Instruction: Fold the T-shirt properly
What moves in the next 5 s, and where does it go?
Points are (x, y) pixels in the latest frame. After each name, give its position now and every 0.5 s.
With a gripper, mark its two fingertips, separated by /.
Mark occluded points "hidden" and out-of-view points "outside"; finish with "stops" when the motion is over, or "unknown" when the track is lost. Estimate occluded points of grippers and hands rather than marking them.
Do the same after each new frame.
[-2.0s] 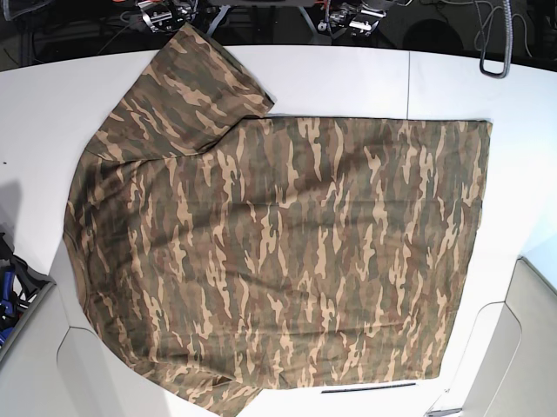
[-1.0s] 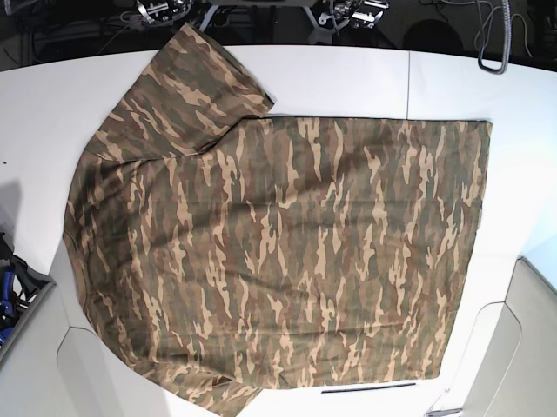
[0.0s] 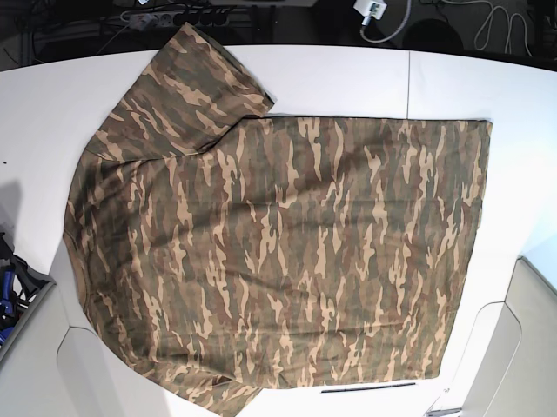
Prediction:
camouflage T-shirt: (266, 236) (266, 236) (266, 236) (266, 236) (266, 236) (266, 237) (266, 237) (265, 243) (264, 258) (264, 274) (266, 291)
robot's left gripper: outside (404, 36)/(396, 34) (447, 77)/(424, 68) (479, 125)/(453, 119) (514, 153)/(489, 150) (507, 143)/(481, 143) (463, 138)/(446, 134) (457, 132)/(455, 132) (494, 172)/(493, 171) (475, 219)/(473, 218) (472, 272)/(470, 272)
robot's right gripper: outside (186, 13)/(186, 13) (127, 87)/(115, 89) (125, 86)/(102, 87) (150, 91)/(130, 88) (179, 97)/(159, 95) (179, 98)/(161, 96) (181, 85)/(180, 85) (132, 122)/(132, 122) (112, 221)/(112, 221) (133, 299)/(133, 299)

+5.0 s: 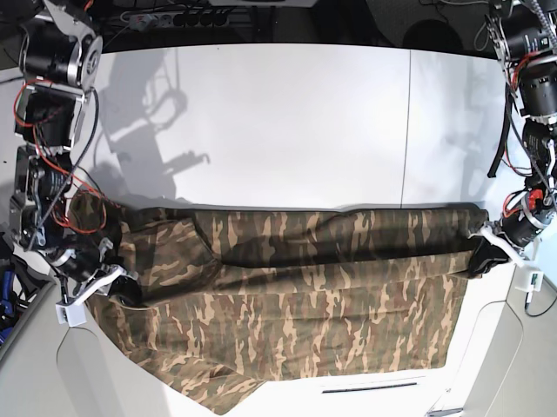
camouflage T-shirt: (266, 291) (266, 291) (265, 292) (265, 292) (267, 294) (268, 294) (273, 265) (278, 216) (268, 195) (263, 183) (263, 181)
robot's left gripper: (472, 272)/(470, 272) (485, 270)/(467, 272) (515, 248)/(501, 256) (491, 227)/(472, 239) (458, 233)/(441, 239) (450, 251)/(448, 252) (475, 225)/(473, 225) (495, 164)/(493, 163) (482, 131)/(480, 131) (526, 144)/(513, 144) outside/(543, 210)
robot's right gripper: (133, 299)/(133, 299) (149, 302)/(131, 299) (72, 277)/(58, 266) (75, 235)/(62, 224) (121, 243)/(110, 236) (122, 236)/(121, 236) (105, 211)/(104, 211) (88, 150)/(87, 150) (78, 117)/(77, 117) (45, 157)/(27, 150) (10, 260)/outside

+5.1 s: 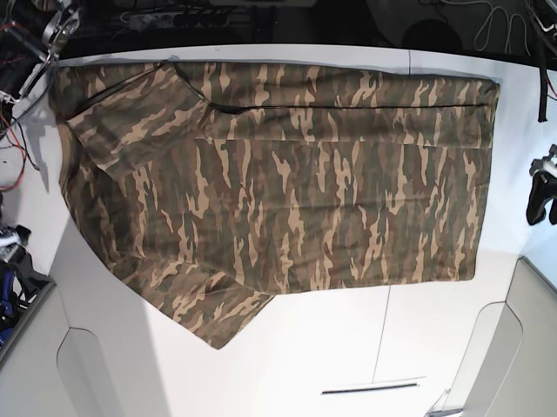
camouflage T-shirt: (263, 181) (263, 181) (263, 181) (263, 181) (263, 178) (263, 175) (257, 156) (252, 148) (252, 148) (253, 146) (254, 141)
robot's left gripper: (551, 223)/(528, 222) (501, 243)/(476, 248) (478, 256)/(454, 264) (462, 256)/(450, 261) (448, 268)/(447, 269) (465, 263)/(463, 263) (469, 210)/(468, 209) (457, 190)/(456, 190) (456, 192)/(455, 191) stops
robot's right gripper: (26, 274)/(7, 264) (72, 279)/(53, 268) (109, 269)/(91, 259) (124, 265)/(122, 264) (120, 271)/(118, 270) (90, 266)/(88, 265) (85, 212)/(84, 212) (84, 220)/(64, 215) (115, 256)/(94, 250) (191, 251)/(174, 249) (164, 256)/(164, 256)

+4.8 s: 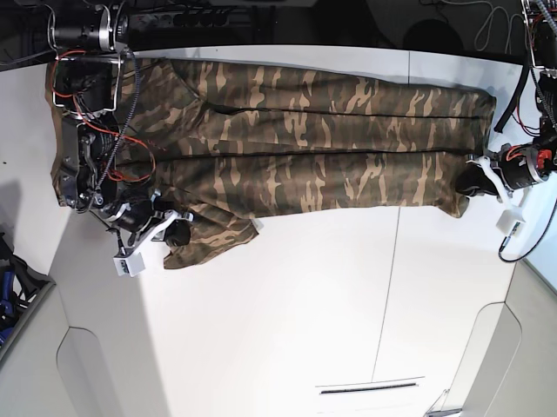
camouflage T-shirt: (254, 143) (254, 138) (253, 132) (252, 127) (252, 127) (252, 127) (256, 131) (261, 136) (265, 142) (234, 136) (217, 133)
robot's left gripper: (456, 192)/(455, 191) (451, 193)/(450, 192) (456, 176)/(455, 175) (456, 155)/(446, 147) (500, 172)/(481, 164) (488, 148)/(464, 142) (485, 146)/(463, 144) (475, 152)/(472, 152) (493, 197)/(490, 195) (396, 189)/(393, 187) (285, 166)/(281, 163)
robot's right gripper: (184, 242)/(183, 242) (130, 227)/(129, 227) (105, 157)/(105, 157) (117, 128)/(97, 127) (65, 177)/(41, 177) (103, 167)/(103, 167) (121, 140)/(121, 140) (125, 151)/(125, 151) (112, 166)/(112, 166) (88, 167)/(88, 167) (62, 156)/(62, 156)

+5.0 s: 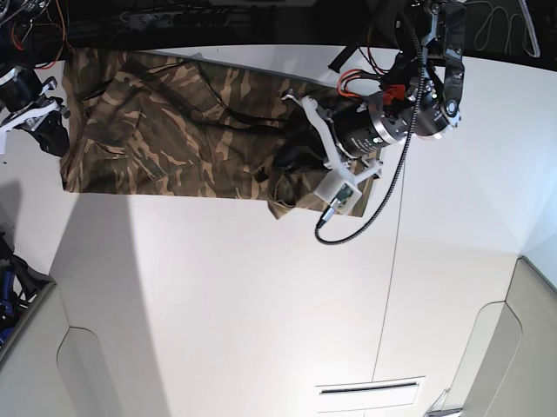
camouflage T-shirt: (216, 133) (216, 133) (219, 133) (198, 136) (170, 148) (205, 156) (227, 151) (229, 148) (230, 146) (232, 144) (234, 142)
robot's left gripper: (279, 165)/(275, 162) (215, 144)/(193, 119) (221, 146)/(198, 120) (239, 165)/(214, 141) (322, 164)/(298, 151) (304, 125)/(284, 117) (298, 124)/(278, 116) (312, 121)/(291, 110) (335, 120)/(315, 111) (334, 121)/(314, 112) (333, 126)/(315, 116)
robot's right gripper: (61, 154)/(61, 154) (64, 139)/(45, 132) (114, 136)/(96, 132) (104, 140)/(103, 139) (43, 178)/(42, 178) (136, 217)/(134, 218) (312, 156)/(282, 176) (343, 152)/(311, 182) (198, 227)/(198, 227) (282, 136)/(282, 136) (328, 161)/(328, 161)

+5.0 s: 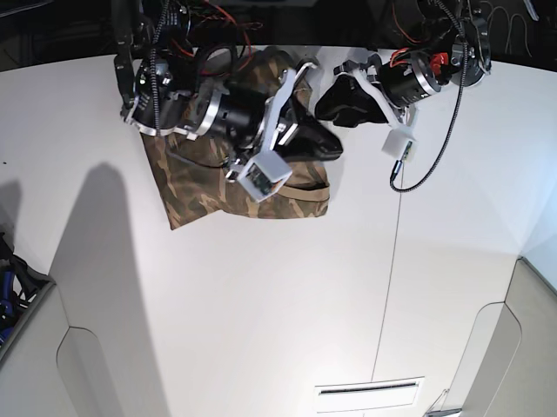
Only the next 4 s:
camouflage T-shirt: (234, 142) (234, 142) (236, 144) (237, 146) (246, 156) (269, 152) (281, 146) stops
robot's left gripper: (333, 123)/(314, 114) (315, 145)/(302, 133) (242, 99)/(231, 87) (247, 80)/(237, 70) (298, 156)/(286, 148) (340, 191)/(326, 183) (409, 137)/(394, 130) outside outside
robot's right gripper: (335, 152)/(335, 152) (225, 256)/(225, 256) (209, 281)/(209, 281) (210, 238)/(210, 238) (188, 213)/(188, 213) (227, 144)/(227, 144) (161, 132)/(161, 132) outside outside

